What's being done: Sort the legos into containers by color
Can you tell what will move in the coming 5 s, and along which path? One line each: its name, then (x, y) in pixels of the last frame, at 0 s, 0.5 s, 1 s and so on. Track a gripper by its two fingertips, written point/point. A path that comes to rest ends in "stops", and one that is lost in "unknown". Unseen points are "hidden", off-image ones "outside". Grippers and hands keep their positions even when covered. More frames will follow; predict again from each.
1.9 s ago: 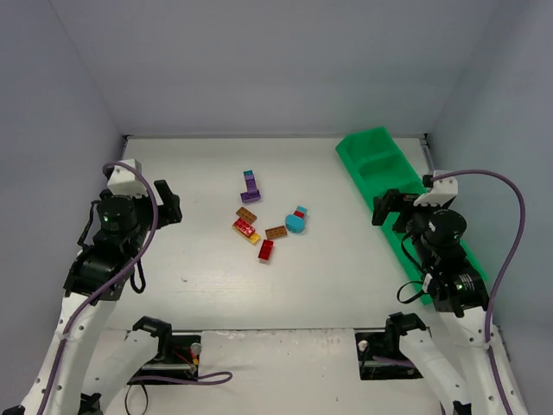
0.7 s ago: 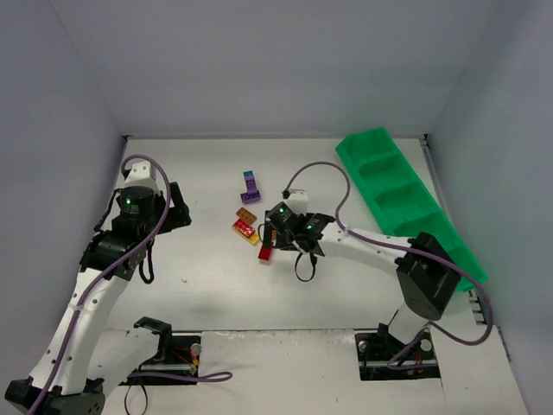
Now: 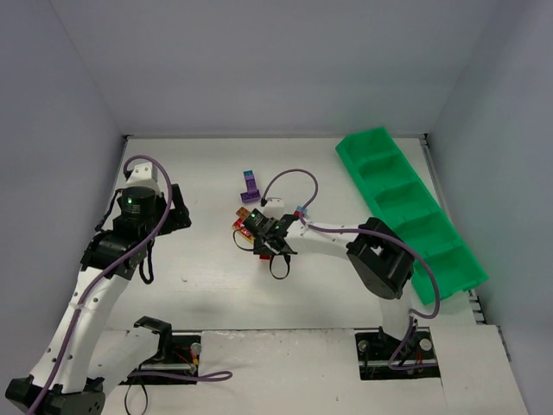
red lego brick: (265, 251) hidden hidden (384, 175) (391, 178) (391, 178) (391, 178) (391, 178) (391, 178) hidden hidden
red lego brick: (244, 227) (244, 227) (244, 227) (244, 227) (244, 227) (244, 227) (244, 227) (244, 227) hidden hidden (380, 176)
robot's right gripper: (261, 249)/(271, 249) (311, 190)/(321, 193) (385, 173)/(393, 179) (383, 166)/(391, 172) (373, 159)/(391, 167) (265, 195)/(286, 184) (237, 231)/(252, 217) (240, 231)/(251, 220) (244, 225)/(251, 219) (338, 150)/(349, 151) (385, 164)/(394, 168)

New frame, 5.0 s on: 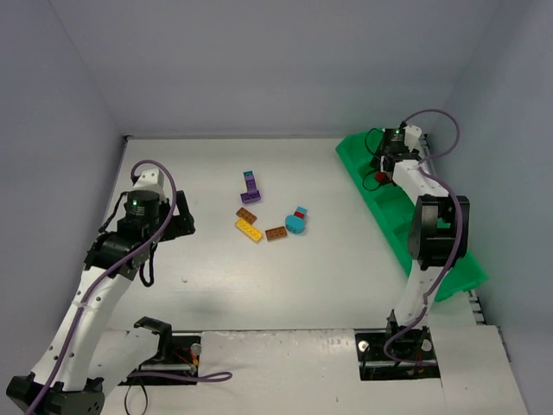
long yellow lego plate: (249, 230) (249, 230) (249, 230) hidden hidden hidden hidden hidden hidden (394, 208) hidden
robot's right gripper: (380, 165)/(397, 172) (341, 159)/(362, 161) (255, 214)/(272, 201) (244, 241)/(254, 231) (246, 237)/(255, 228) (245, 233)/(257, 220) (248, 235)/(254, 229) (283, 201)/(292, 197) (390, 196)/(399, 201) (393, 195)/(409, 207) (301, 197)/(323, 190)

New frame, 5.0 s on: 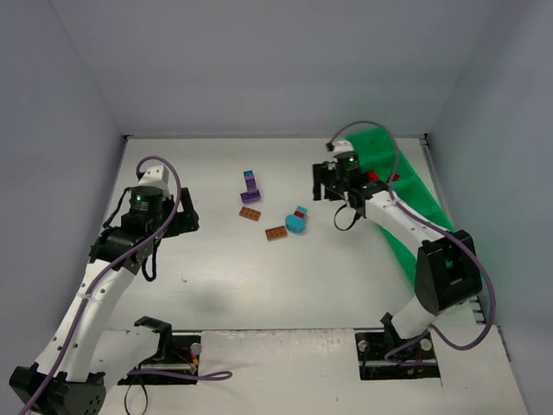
brown lego plate: (276, 233) (276, 233) (276, 233) hidden hidden hidden hidden hidden (378, 150) stops
brown lego plate: (250, 214) (250, 214) (250, 214) (250, 214) (250, 214) (250, 214) (250, 214) (250, 214) (250, 214) (247, 215) (293, 170)
teal and red lego stack: (296, 220) (296, 220) (296, 220) (300, 217) (309, 209) (314, 203) stops
robot's left gripper: (166, 222)/(196, 216) (165, 222)/(195, 217) (163, 224)/(193, 218) (162, 224)/(193, 218) (161, 224)/(191, 218) (159, 224)/(190, 218) (160, 225)/(191, 218) (161, 226)/(191, 220) (158, 226)/(189, 220) stops
robot's right gripper: (315, 191)/(337, 188) (270, 227)/(285, 208) (267, 246)/(277, 223) (272, 236)/(275, 228) (316, 155)/(325, 153) (353, 131)/(361, 134) (356, 135)/(370, 142) (324, 144)/(342, 144) (247, 206)/(260, 191) (247, 222)/(254, 212) (278, 193)/(285, 189)

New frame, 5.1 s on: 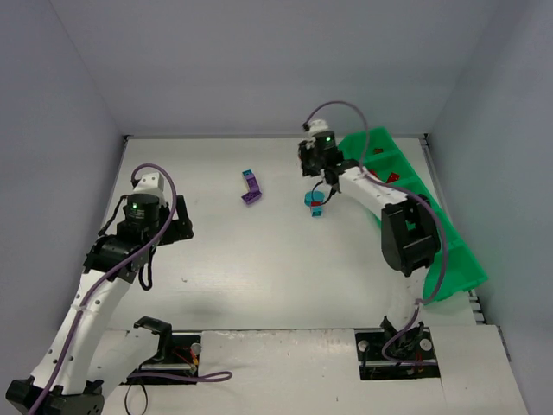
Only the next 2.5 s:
brown lego plate: (303, 160) hidden (358, 156) (358, 156) hidden (358, 156)
robot's left gripper: (158, 229)/(189, 223) (162, 226)/(193, 221) (175, 218)/(204, 215) (217, 190)/(242, 194) (237, 191)/(256, 197) (247, 203)/(255, 206)
robot's right gripper: (304, 166)/(312, 164) (359, 132)/(367, 135) (356, 136)/(371, 142) (353, 139)/(370, 144) (357, 164)/(374, 169) (357, 176)/(374, 180)

